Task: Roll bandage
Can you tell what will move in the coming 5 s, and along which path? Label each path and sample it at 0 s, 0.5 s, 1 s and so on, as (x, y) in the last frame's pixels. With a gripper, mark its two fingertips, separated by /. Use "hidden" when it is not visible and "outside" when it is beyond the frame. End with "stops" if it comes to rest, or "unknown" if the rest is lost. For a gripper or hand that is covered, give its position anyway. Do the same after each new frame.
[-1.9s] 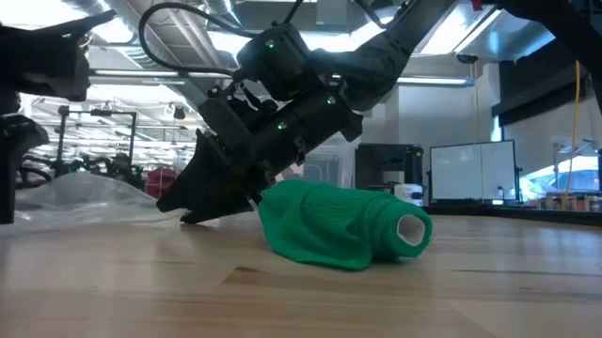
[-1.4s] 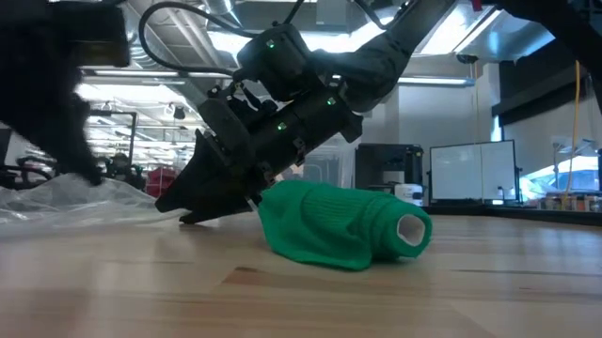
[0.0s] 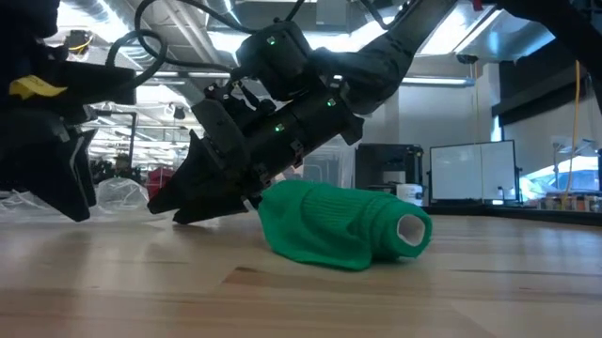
clear plastic zip bag: (75, 203) (74, 202) (74, 202) (75, 202) (75, 202) (75, 202) (74, 201) (73, 198) (118, 169) (152, 146) (148, 146)
robot's left gripper: (99, 202)/(92, 214) (100, 203)/(97, 210) (103, 180)/(103, 180) (101, 161)/(98, 164) (84, 193)/(74, 208) (88, 199)/(82, 214) (85, 191)/(81, 203) (88, 212)/(88, 213) (133, 127)/(133, 127) (164, 94)/(164, 94) (171, 92)/(171, 92)
robot's right gripper: (147, 212)/(172, 224) (147, 212)/(172, 224) (117, 190)/(136, 208) (111, 145)/(138, 145) (161, 210)/(184, 206) (155, 226)/(178, 221) (154, 225)/(177, 220) (152, 223)/(174, 219) (122, 84)/(139, 84) (147, 120)/(160, 98) (177, 169)/(178, 145)

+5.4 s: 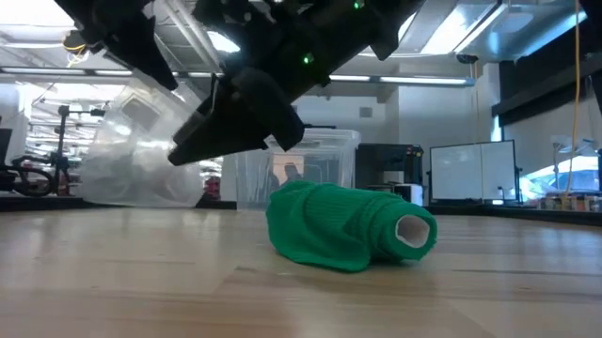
green bandage roll: (350, 226) (350, 226) (350, 226) (350, 226) (350, 226) (335, 173) (296, 41) hidden hidden hidden hidden
clear plastic zip bag: (144, 146) (172, 159) (187, 167) (185, 165) (183, 164) (186, 159) (193, 146) (203, 99) (208, 80) (209, 61) (221, 51)
robot's left gripper: (176, 86)/(176, 86) (183, 118)/(183, 118) (189, 123)/(189, 123) (187, 124)/(187, 124) (185, 127)/(185, 127) (188, 124)/(188, 124) (192, 93)/(192, 93) (192, 16)/(192, 16) (202, 16)/(202, 16) (203, 30)/(203, 30) outside
robot's right gripper: (170, 163)/(176, 144) (166, 179)/(179, 172) (177, 124)/(193, 124) (286, 113)/(293, 128) (300, 168)/(334, 184) (278, 225)/(308, 231) (244, 28)/(248, 35) outside outside outside outside

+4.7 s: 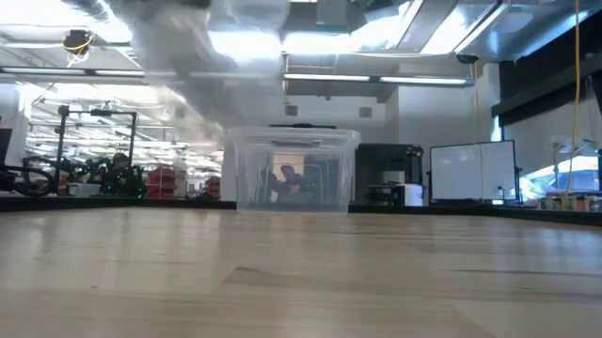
green bandage roll: hidden hidden hidden hidden (249, 1) (258, 4) (250, 26) (261, 79) (253, 104) (259, 75) (244, 111)
clear plastic zip bag: (209, 49) (229, 52) (220, 44) (229, 28) (245, 21) (224, 19) (238, 31) (250, 94) (239, 118) (255, 98) (244, 110)
robot's left gripper: (211, 6)/(211, 6) outside outside outside outside outside outside (230, 23)/(230, 23) (243, 28)/(243, 28) (228, 45)/(228, 45) (228, 46)/(228, 46)
robot's right gripper: outside outside outside outside outside outside (210, 9)/(212, 6) (239, 89)/(244, 92) (210, 112)/(217, 120) (220, 29)/(233, 66) outside/(271, 37)

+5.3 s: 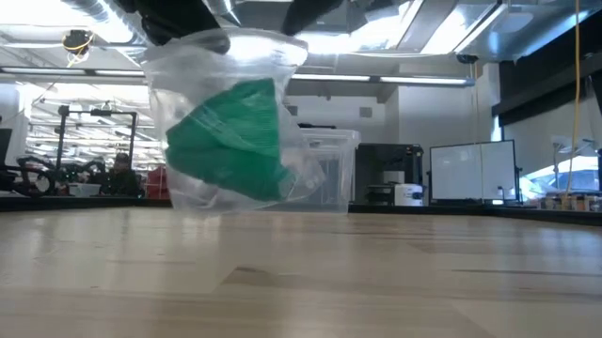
green bandage roll: (230, 143) (244, 145) (257, 148) (277, 148) (311, 140) (310, 131) (350, 87) (353, 97) (357, 106) (351, 96) (339, 74)
clear plastic zip bag: (231, 124) (245, 120) (258, 116) (273, 112) (292, 107) (295, 99) (328, 62) (335, 73) (342, 85) (341, 79) (335, 60)
robot's left gripper: (228, 45)/(228, 45) (222, 25)/(222, 25) (235, 29)/(235, 29) (260, 36)/(260, 36) (276, 24)/(276, 24) (280, 19)/(280, 19) outside outside outside (226, 51)/(223, 40) (234, 76)/(234, 70)
robot's right gripper: (298, 5)/(286, 37) (289, 22)/(287, 61) (356, 91)/(331, 120) (481, 47)/(423, 88) outside/(408, 47) outside/(407, 46) outside/(393, 19) outside/(334, 4) (341, 15)/(340, 17) (352, 6)/(352, 6) outside

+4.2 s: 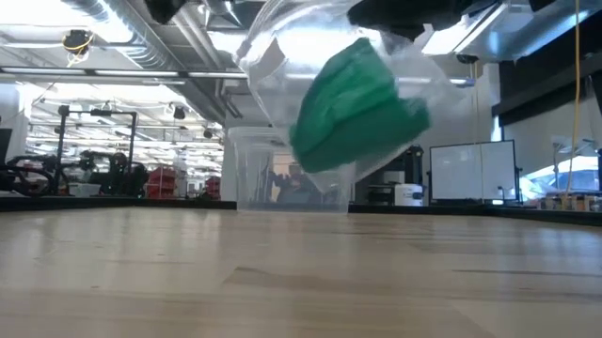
green bandage roll: (358, 110) (346, 87) (334, 65) (331, 47) (345, 58) (344, 60) (337, 61) (329, 63) (311, 84) (283, 120) (263, 129)
clear plastic zip bag: (344, 90) (338, 71) (332, 53) (332, 35) (340, 44) (339, 47) (331, 48) (324, 48) (309, 62) (290, 87) (278, 95)
robot's left gripper: outside (232, 69)/(231, 64) (239, 45)/(238, 32) (216, 30)/(210, 13) (220, 11)/outside (230, 17)/outside (229, 16)/outside (234, 10)/outside (235, 10)/(235, 9) (225, 31)/(225, 31) (239, 22)/(239, 22)
robot's right gripper: (350, 15)/(349, 17) (355, 1)/(354, 1) outside outside outside outside outside outside outside (397, 12)/(382, 32) outside

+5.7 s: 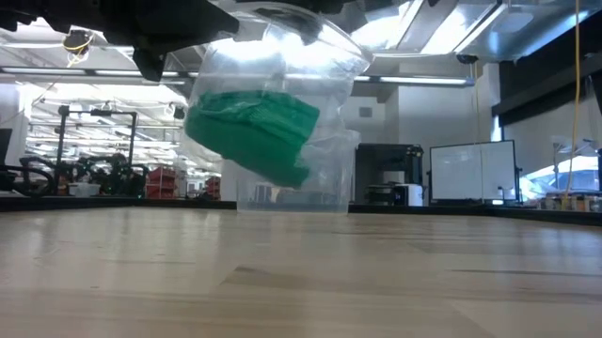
green bandage roll: (253, 134) (254, 134) (253, 134) (253, 133) (250, 136) (234, 138) (199, 134) (165, 131) (156, 137) (164, 149) (169, 156)
clear plastic zip bag: (273, 100) (273, 99) (273, 98) (272, 97) (271, 99) (260, 101) (237, 101) (213, 101) (207, 106) (212, 114) (214, 118)
robot's left gripper: (238, 27)/(238, 27) (238, 28)/(238, 28) (234, 22)/(234, 22) (234, 22)/(234, 22) (233, 27)/(233, 27) (232, 22)/(232, 22) (227, 13)/(227, 13) (226, 0)/(226, 0) outside (230, 17)/(230, 17) (230, 24)/(230, 24)
robot's right gripper: outside/(230, 3) outside/(230, 4) outside/(230, 4) outside/(230, 6) outside/(220, 16) outside/(216, 7) (228, 8)/(228, 12) (249, 21)/(249, 25) (270, 69)/(270, 72) outside/(259, 9) (242, 8)/(245, 30)

